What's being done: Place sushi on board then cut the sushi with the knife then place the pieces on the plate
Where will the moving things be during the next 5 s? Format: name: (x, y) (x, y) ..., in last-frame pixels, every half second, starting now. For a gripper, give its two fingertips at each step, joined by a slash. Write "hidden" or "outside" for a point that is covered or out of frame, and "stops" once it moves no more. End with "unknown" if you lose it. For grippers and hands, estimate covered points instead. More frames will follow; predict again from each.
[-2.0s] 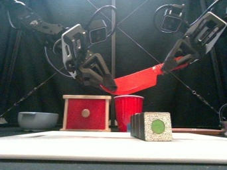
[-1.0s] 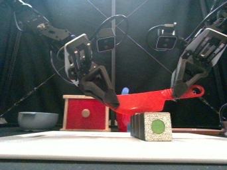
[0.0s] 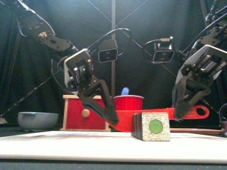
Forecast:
red plastic knife: (155, 118) (153, 123) (151, 120) (152, 90) (156, 96) (158, 100) (157, 100) (156, 99) (155, 98) (155, 99) (158, 111)
robot's left gripper: (116, 121)/(117, 120) (116, 122)/(117, 122) (117, 109)/(117, 108) (118, 91)/(118, 87) (122, 100)/(122, 96) (121, 100)/(121, 97) (121, 101)/(120, 98) (121, 101)/(120, 99) (121, 94)/(120, 91) (120, 99)/(120, 97) (119, 112)/(118, 111)
robot's right gripper: (181, 117)/(180, 118) (173, 120)/(172, 121) (172, 108)/(171, 109) (174, 82)/(173, 83) (178, 88)/(177, 89) (178, 90)/(176, 92) (175, 89)/(174, 91) (172, 87)/(171, 89) (171, 87)/(170, 88) (171, 89)/(170, 91) (174, 103)/(173, 104)

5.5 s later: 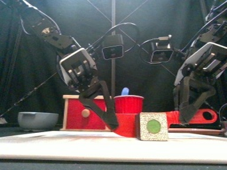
red plastic knife: (160, 123) (157, 123) (158, 105) (161, 94) (160, 97) (160, 99) (160, 99) (161, 100) (163, 108) (167, 112) (168, 100)
robot's left gripper: (118, 122)/(118, 121) (118, 122)/(118, 121) (122, 94)/(121, 91) (121, 91)/(119, 88) (120, 99)/(119, 97) (121, 99)/(119, 97) (121, 99)/(119, 97) (120, 99)/(119, 97) (118, 110)/(117, 108) (116, 115)/(115, 114) (118, 102)/(116, 98)
robot's right gripper: (179, 117)/(178, 117) (174, 116)/(173, 117) (174, 94)/(173, 95) (178, 84)/(176, 86) (177, 86)/(176, 87) (179, 85)/(178, 87) (181, 84)/(180, 86) (181, 85)/(180, 86) (187, 99)/(185, 100) (195, 102)/(194, 104) (193, 89)/(191, 91)

